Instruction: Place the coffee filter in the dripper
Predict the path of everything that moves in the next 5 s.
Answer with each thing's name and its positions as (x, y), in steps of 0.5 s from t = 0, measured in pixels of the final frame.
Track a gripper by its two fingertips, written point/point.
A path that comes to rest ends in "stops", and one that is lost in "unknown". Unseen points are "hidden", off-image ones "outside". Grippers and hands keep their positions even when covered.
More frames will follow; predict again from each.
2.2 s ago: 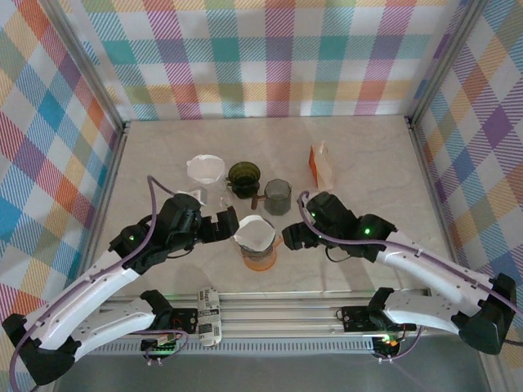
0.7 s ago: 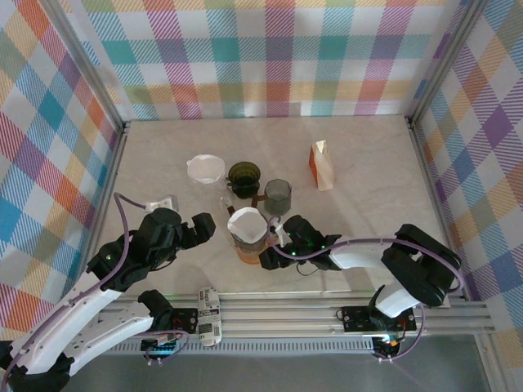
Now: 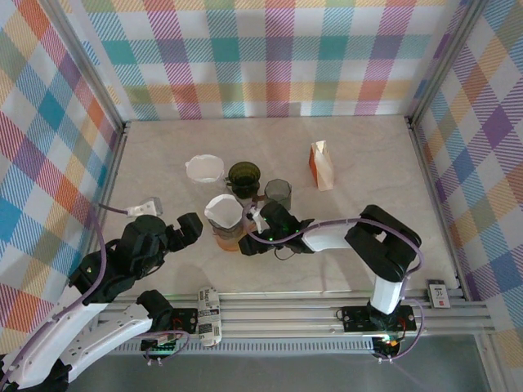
grey glass pitcher with wooden handle: (276, 198) (276, 198) (276, 198) (276, 198) (280, 202) (285, 225) (285, 252) stops
dark green dripper: (244, 180) (244, 180) (244, 180) (244, 180) (244, 180) (244, 180) (244, 180) (244, 180) (244, 180) (244, 180) (253, 183)
robot's right gripper: (240, 246)/(249, 242) (249, 251)/(261, 246) (268, 223)/(286, 218) (282, 192)/(300, 193) (289, 190)/(295, 191) (303, 211)/(306, 210) (293, 237)/(297, 235) (284, 235)/(302, 227) (258, 181)/(277, 179) (253, 176)/(266, 177) (261, 177)/(263, 178)

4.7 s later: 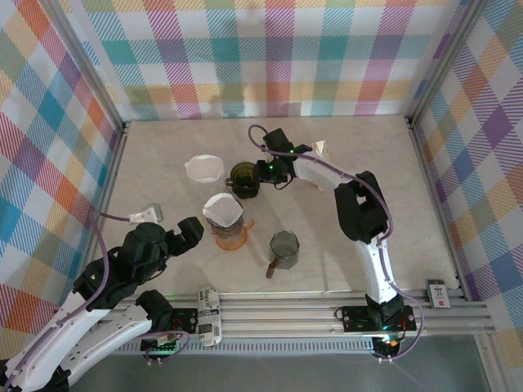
dark green dripper: (245, 180) (259, 185) (290, 180) (287, 221) (285, 233) stops
robot's left gripper: (172, 234)/(198, 222) (172, 234)/(198, 222) (172, 234)/(198, 222) (173, 235)/(199, 223) (172, 236)/(198, 224) (172, 237)/(198, 225) (174, 237)/(200, 226) (178, 237)/(203, 225) (181, 236)/(207, 226) stops
robot's right gripper: (255, 178)/(263, 179) (271, 181)/(273, 181) (303, 178)/(305, 178) (304, 214)/(306, 214) (297, 225)/(299, 225) (297, 228)/(298, 228) (291, 227)/(311, 224) (307, 187)/(326, 187) (318, 162)/(329, 162) (313, 158)/(323, 158) (312, 164)/(320, 164)

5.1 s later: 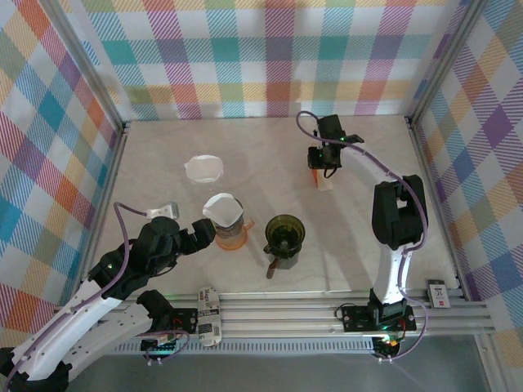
white paper coffee filter: hidden hidden hidden hidden hidden hidden (322, 169) (315, 195) (308, 221) (301, 228) (294, 231)
robot's right gripper: (313, 162)/(319, 162) (314, 161)/(319, 161) (317, 161)/(319, 161) (315, 161)/(322, 161) (319, 161)/(324, 160) (322, 158)/(322, 158) (328, 160)/(328, 160) (320, 199)/(321, 199) (305, 219)/(305, 218) (285, 224)/(285, 224) (277, 234)/(277, 234)

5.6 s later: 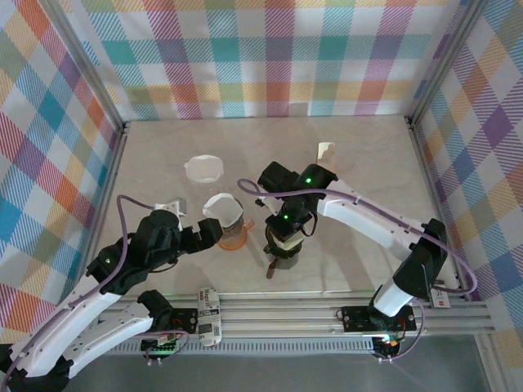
robot's left gripper: (193, 233)/(219, 225) (217, 224)/(235, 221) (249, 227)/(264, 228) (249, 225)/(264, 227) (250, 224)/(267, 225) (255, 230)/(269, 230) stops
robot's right gripper: (278, 235)/(280, 234) (277, 232)/(293, 220) (292, 223)/(310, 214) (289, 218)/(292, 216) (291, 217)/(291, 216) (290, 216)/(292, 215) (292, 216)/(304, 211) (297, 220)/(301, 218) (288, 226)/(308, 217) (289, 234)/(310, 224) (285, 233)/(307, 223)

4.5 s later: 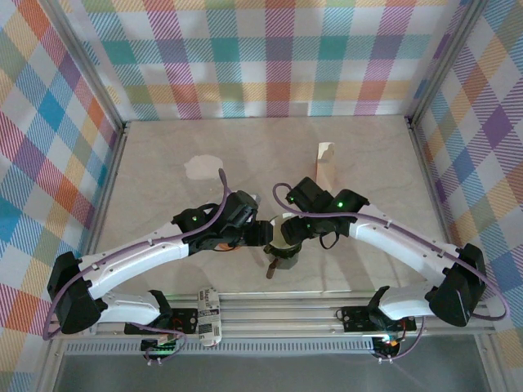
robot's right gripper: (289, 234)/(310, 224) (285, 233)/(307, 223) (285, 237)/(306, 227) (284, 236)/(305, 227) (284, 236)/(305, 227) (282, 234)/(304, 225) (283, 236)/(304, 227) (283, 236)/(304, 227) (283, 236)/(304, 226) (288, 223)/(311, 214) (295, 222)/(320, 213)

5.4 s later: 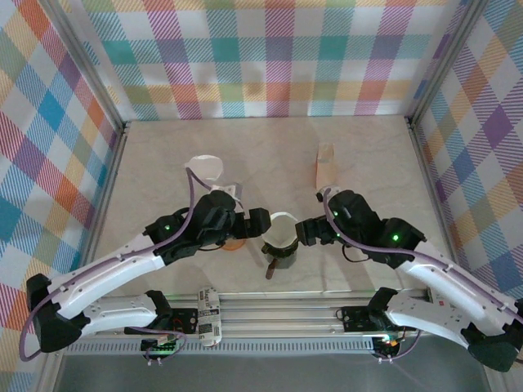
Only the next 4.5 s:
clear carafe with lined clear dripper: (207, 179) (207, 179) (207, 179) (207, 179) (215, 176) (230, 172) (239, 171) stops
robot's left gripper: (241, 220)/(267, 217) (192, 198)/(216, 190) (180, 217)/(185, 209) (194, 205)/(194, 204) (201, 200)/(201, 199) (219, 189)/(219, 189) (227, 185)/(228, 184) (182, 185)/(191, 173) (152, 198)/(174, 187) (153, 200)/(176, 193)
robot's right gripper: (300, 226)/(328, 216) (303, 226)/(333, 218) (302, 228)/(330, 219) (302, 229)/(330, 220) (303, 229)/(330, 221) (303, 232)/(331, 223) (304, 232)/(332, 224) (308, 227)/(338, 220) (310, 229)/(340, 222) (313, 231)/(342, 225)

